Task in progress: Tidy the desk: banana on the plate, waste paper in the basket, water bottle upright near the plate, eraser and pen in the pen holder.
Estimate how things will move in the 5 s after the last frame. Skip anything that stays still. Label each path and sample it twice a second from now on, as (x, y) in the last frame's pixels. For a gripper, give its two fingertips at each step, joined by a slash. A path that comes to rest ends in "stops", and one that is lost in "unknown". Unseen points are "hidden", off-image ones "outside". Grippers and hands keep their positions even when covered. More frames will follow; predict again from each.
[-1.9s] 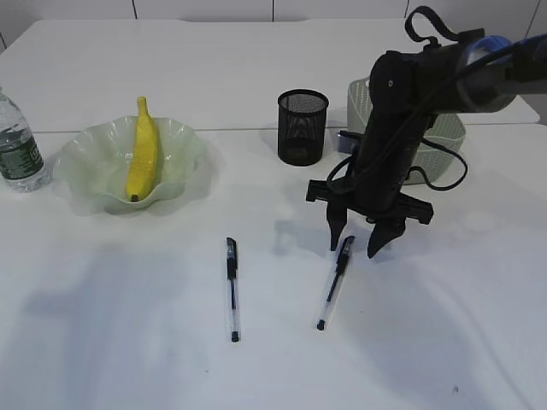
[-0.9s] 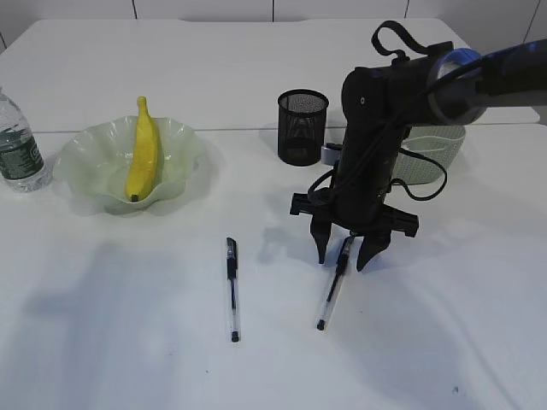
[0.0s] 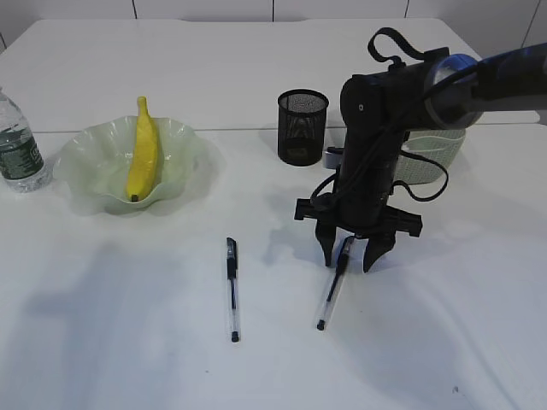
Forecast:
robot's right gripper: (329, 263)/(362, 268) (330, 262)/(363, 267) (332, 259)/(365, 263) (336, 257)/(368, 261) (340, 254)/(373, 256) (335, 256)/(367, 259) (331, 260)/(362, 264) (333, 261)/(354, 264) (331, 261)/(351, 265) (336, 262)/(355, 265) (341, 260)/(360, 262)

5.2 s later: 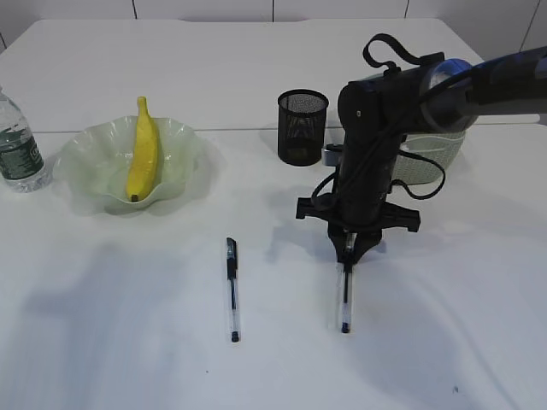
black-capped clear pen: (348, 283) (345, 278) (344, 234) (342, 189) (339, 141) (333, 79) (325, 37) (313, 57) (302, 70) (300, 79) (299, 87)
robot's right gripper: (341, 260)/(355, 262) (340, 257)/(349, 259) (340, 250)/(348, 250) (332, 196)/(339, 196) (336, 111)/(343, 111) (315, 38)/(322, 37) outside (314, 28)/(320, 28) (303, 48)/(308, 48) (297, 63)/(303, 62) (298, 58)/(315, 56)

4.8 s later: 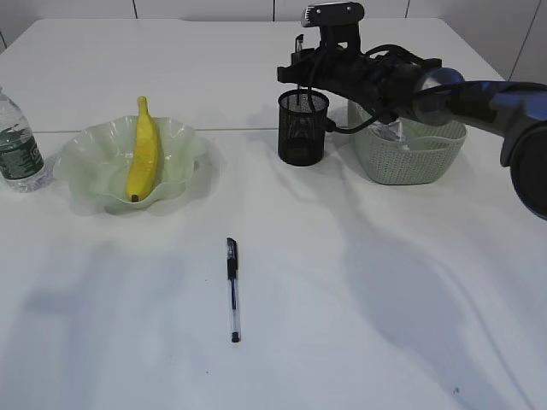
black-capped clear pen: (298, 83) (300, 92) (301, 100) (302, 109) stops
robot's right gripper: (298, 61)/(309, 59) (298, 58)/(315, 55) (321, 6)/(341, 5) outside (310, 59)/(328, 58) (269, 98)/(288, 101) (242, 127)/(260, 130) (210, 190)/(231, 190) (207, 219)/(228, 218) (212, 237)/(232, 236) (216, 253)/(235, 252)

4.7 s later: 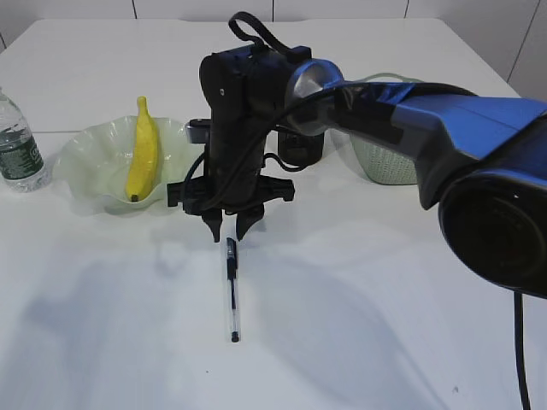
black-capped clear pen: (232, 290) (234, 290) (234, 290) (235, 290) (236, 290) (233, 278) (230, 236) (241, 171) (251, 106) (287, 70) (330, 54)
robot's right gripper: (215, 236)/(236, 235) (216, 257)/(235, 256) (221, 255)/(241, 253) (222, 256)/(240, 254) (226, 256)/(234, 255) (224, 247)/(231, 247) (214, 204)/(221, 204) (210, 129)/(217, 129) (227, 55)/(234, 54) (276, 18)/(283, 17) (324, 9)/(331, 7)

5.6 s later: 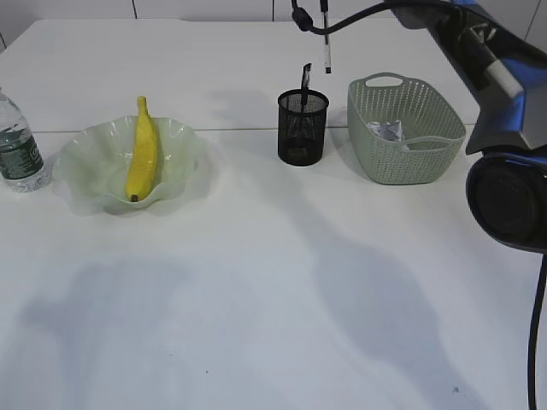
black-capped clear pen: (326, 27) (316, 40) (311, 64) (310, 75) (310, 82) (311, 88) (312, 94) (310, 101) (309, 107) stops
robot's right gripper: outside (319, 2)/(325, 2) (315, 28)/(320, 28) (311, 42)/(316, 42) (315, 67)/(320, 67) (315, 67)/(320, 68) (315, 65)/(321, 66) (315, 65)/(324, 65) (313, 71)/(329, 73) (316, 39)/(333, 40) outside

